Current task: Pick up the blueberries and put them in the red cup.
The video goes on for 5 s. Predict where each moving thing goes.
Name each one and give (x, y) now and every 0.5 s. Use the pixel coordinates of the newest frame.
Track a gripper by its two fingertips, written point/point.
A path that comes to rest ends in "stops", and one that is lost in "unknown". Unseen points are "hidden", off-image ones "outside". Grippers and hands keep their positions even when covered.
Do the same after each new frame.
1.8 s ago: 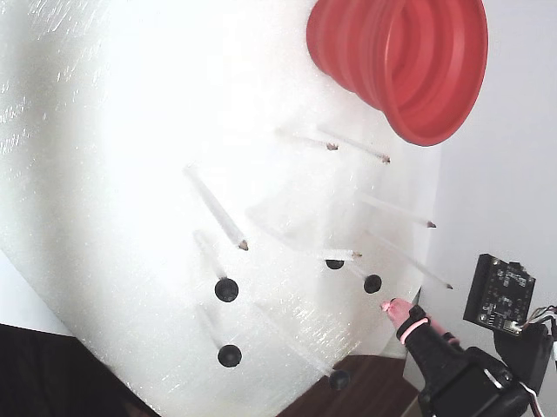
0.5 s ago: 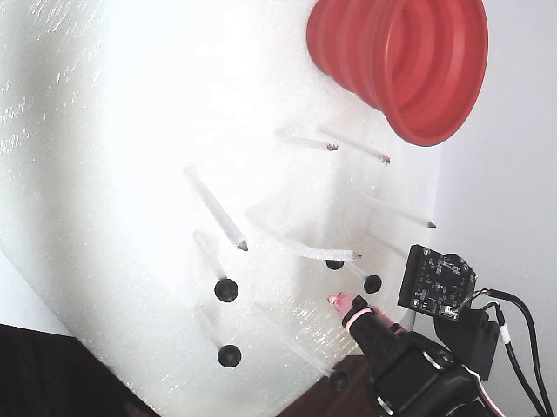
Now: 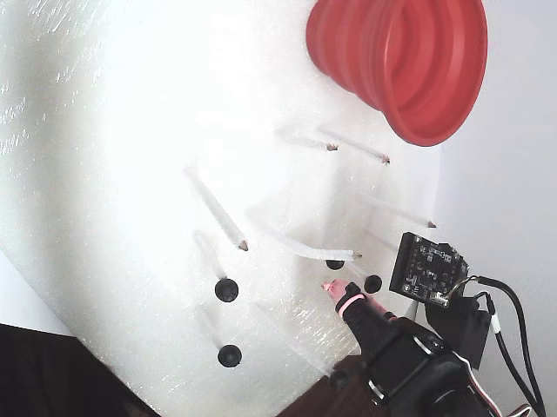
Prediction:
black gripper with pink fingertips: (326, 286)/(340, 289) (319, 271)/(334, 275) (314, 257)/(330, 264) (312, 248)/(327, 256) (311, 244)/(325, 251) (311, 244)/(322, 250) (310, 244)/(320, 249) (327, 239)/(337, 244) (349, 233)/(359, 238) (369, 223)/(378, 229) (383, 209)/(393, 216)

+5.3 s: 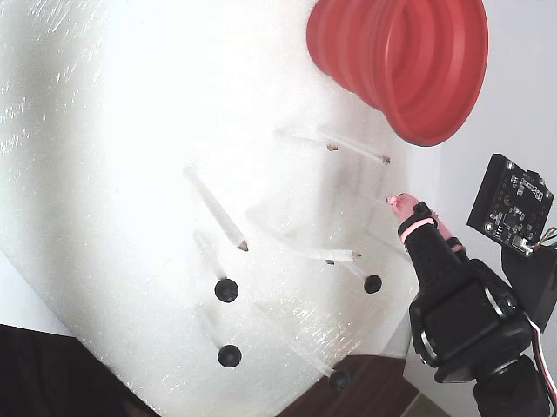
black gripper with pink fingertips: (391, 200)/(400, 208) (414, 178)/(423, 187) (441, 154)/(448, 164) (433, 131)/(439, 142) (427, 106)/(434, 118) (420, 93)/(433, 113) (407, 101)/(422, 120) (439, 118)/(451, 136) (435, 152)/(447, 166) (435, 191)/(446, 201) (435, 223)/(446, 230)

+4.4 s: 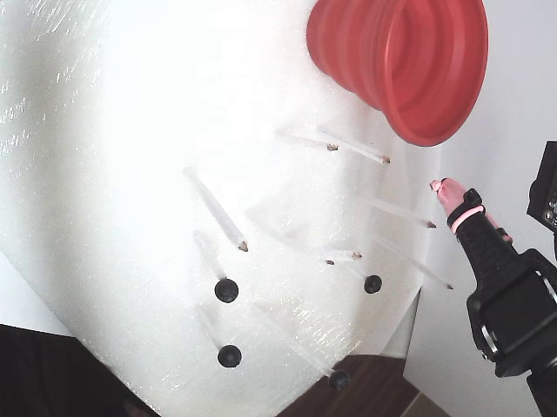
black gripper with pink fingertips: (435, 185)/(446, 195) (435, 217)/(446, 225) (435, 249)/(445, 254) (444, 278)/(453, 281) (459, 306)/(468, 308) (453, 330)/(462, 330) (442, 340)/(450, 343) (443, 333)/(448, 339) (424, 323)/(428, 332) (407, 316)/(410, 327) (392, 311)/(396, 322)

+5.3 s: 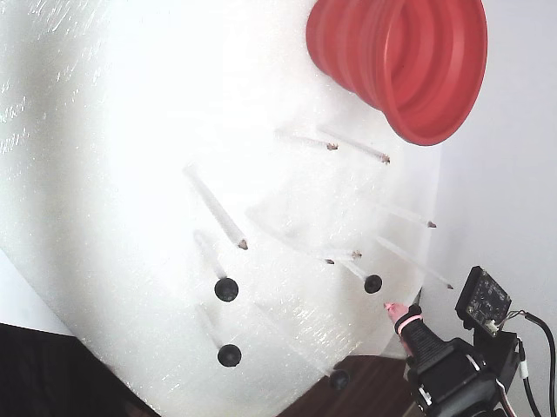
black gripper with pink fingertips: (388, 307)/(392, 319) (391, 298)/(394, 311) (385, 293)/(389, 306) (369, 288)/(372, 301) (364, 279)/(367, 293) (365, 268)/(369, 284) (364, 262)/(368, 278) (361, 262)/(365, 278) (362, 264)/(366, 278) stops

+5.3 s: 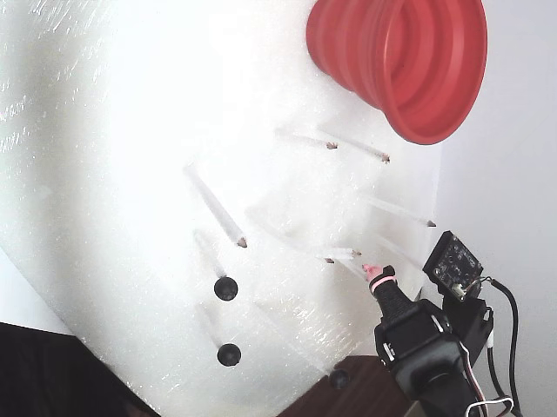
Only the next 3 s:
black gripper with pink fingertips: (366, 268)/(370, 278) (360, 268)/(365, 277) (366, 258)/(371, 268) (391, 242)/(395, 252) (403, 222)/(406, 233) (417, 199)/(420, 211) (431, 175)/(434, 188)

